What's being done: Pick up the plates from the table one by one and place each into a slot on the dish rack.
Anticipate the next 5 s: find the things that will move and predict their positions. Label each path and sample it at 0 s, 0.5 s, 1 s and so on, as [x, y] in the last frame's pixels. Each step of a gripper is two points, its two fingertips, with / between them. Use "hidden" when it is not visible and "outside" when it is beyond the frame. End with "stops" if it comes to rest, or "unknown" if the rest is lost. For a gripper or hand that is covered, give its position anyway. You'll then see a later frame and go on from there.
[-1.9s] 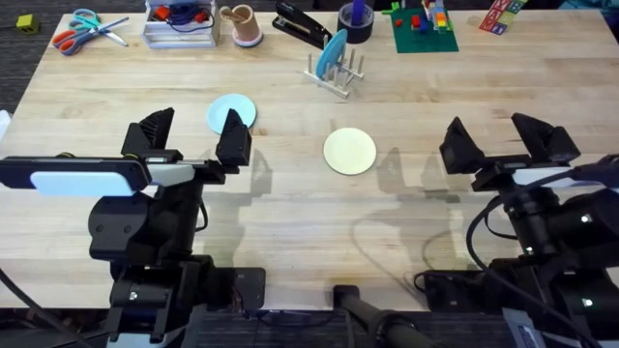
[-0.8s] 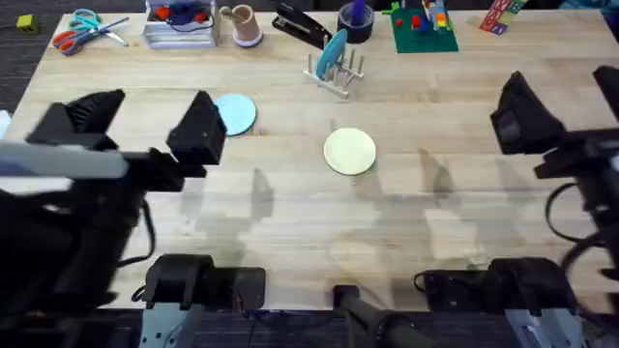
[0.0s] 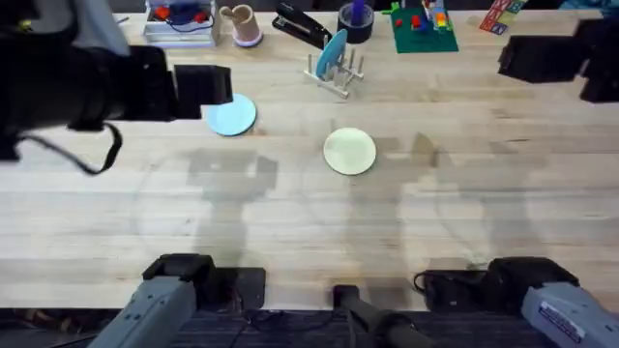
robot's left gripper: [147, 84]/[212, 83] [166, 91]/[225, 90] [196, 86]/[196, 86] [189, 86]/[189, 86] [196, 86]/[196, 86] [207, 95]/[207, 95] [216, 110]/[216, 110] stops
robot's right gripper: [511, 54]/[584, 52] [494, 62]/[560, 61] [494, 62]/[560, 61] [494, 62]/[560, 61] [494, 62]/[560, 61] [494, 62]/[561, 61] [494, 62]/[560, 61] [494, 62]/[561, 61] [495, 59]/[559, 64] [457, 59]/[503, 77] [377, 58]/[418, 76]

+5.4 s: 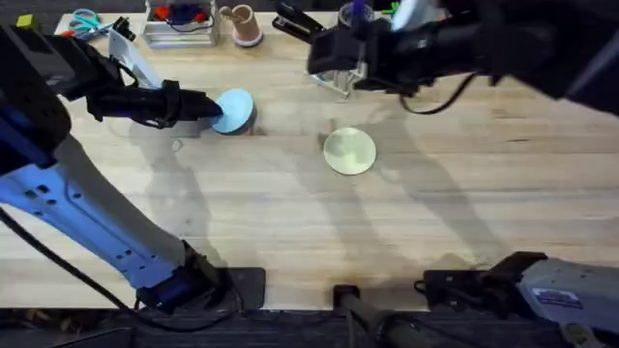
light blue plate: [231, 110] [231, 110] [231, 110] [231, 110] [231, 110] [231, 110] [230, 110] [234, 105] [249, 90] [286, 70] [338, 61]
robot's left gripper: [219, 109]/[219, 109] [219, 109]/[219, 109] [219, 109]/[219, 109] [219, 109]/[219, 109] [219, 109]/[219, 109] [219, 109]/[219, 109] [218, 108]/[218, 108] [218, 108]/[218, 108] [205, 89]/[206, 89] [217, 60]/[217, 60] [210, 56]/[210, 56]
robot's right gripper: [315, 69]/[356, 83] [266, 83]/[305, 97] [247, 93]/[285, 108] [240, 101]/[275, 116] [233, 102]/[268, 118] [220, 91]/[251, 107] [243, 108]/[243, 108] [243, 108]/[243, 108] [262, 78]/[262, 78] [297, 61]/[297, 61] [374, 45]/[374, 45]

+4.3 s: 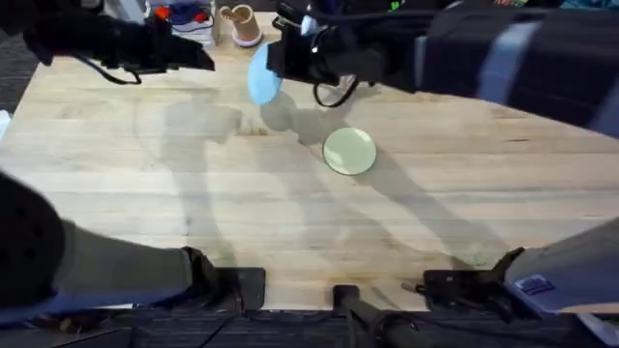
light blue plate: [265, 73] [317, 65] [370, 56] [402, 49] [404, 41] [403, 19] [395, 8] [377, 14] [368, 18] [367, 22] [365, 25]
robot's left gripper: [210, 63]/[210, 63] [219, 59]/[219, 59] [205, 54]/[205, 54] [198, 58]/[228, 60] [186, 63]/[242, 66] [187, 71]/[242, 74] stops
robot's right gripper: [279, 67]/[279, 67] [346, 52]/[346, 52] [402, 22]/[402, 22] [421, 33]/[421, 33] [422, 33]/[422, 33] [426, 18]/[426, 18] outside outside outside outside [386, 7]/[386, 8]

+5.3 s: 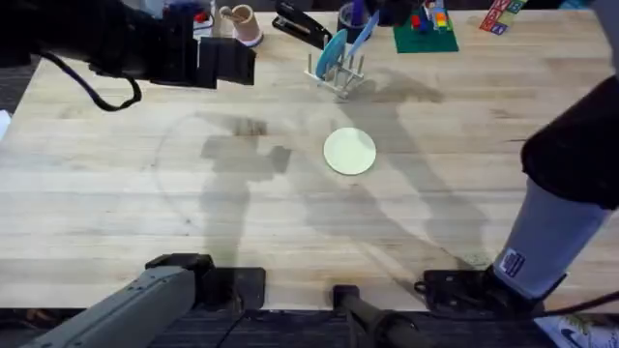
light blue plate: [363, 34] [359, 34] [354, 48] [354, 49] [353, 50] [353, 52] [351, 60] [350, 65] stops
robot's right gripper: [383, 15]/[384, 15] [380, 14]/[380, 14] [372, 30]/[372, 30] [370, 33]/[370, 33] [368, 34]/[368, 34] [369, 37]/[369, 37] [365, 48]/[365, 48] [365, 48]/[365, 48] [359, 45]/[371, 51] [355, 34]/[375, 44] [357, 2]/[402, 19]

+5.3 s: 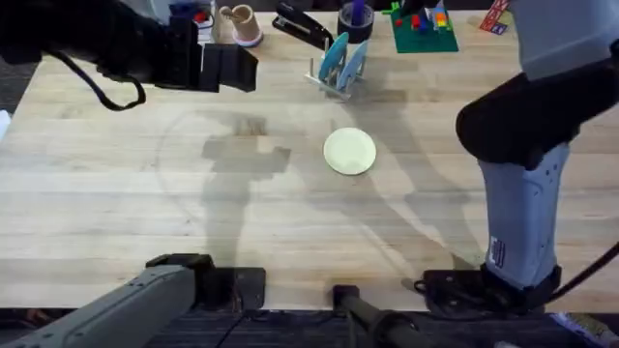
robot's left gripper: [191, 79]/[244, 81] [191, 79]/[244, 81] [195, 81]/[247, 82] [203, 103]/[254, 102] [219, 103]/[269, 104] [236, 106]/[286, 113] [243, 107]/[285, 112] [291, 94]/[292, 94] [317, 120]/[317, 120] [335, 146]/[335, 146] [340, 146]/[340, 146]
robot's right gripper: [348, 2]/[404, 9] outside [387, 17]/[459, 14] [398, 80]/[463, 65] [438, 105]/[502, 100] [450, 127]/[514, 126] [455, 132]/[519, 131] stops

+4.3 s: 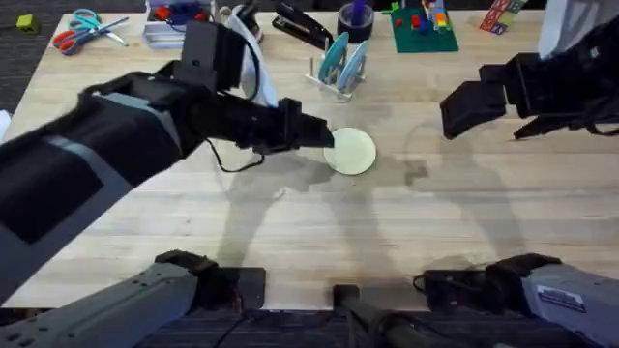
robot's left gripper: [330, 140]/[330, 140] [337, 153]/[337, 153] [341, 146]/[341, 146] [337, 148]/[337, 148] [342, 154]/[342, 154] stops
robot's right gripper: [455, 133]/[519, 132] [456, 136]/[520, 135] [456, 135]/[520, 134] [456, 135]/[520, 134] [456, 136]/[520, 135] [449, 120]/[510, 120] [407, 119]/[454, 123] [372, 126]/[406, 133] [350, 133]/[376, 142] [350, 135]/[370, 142] [361, 137]/[362, 137]

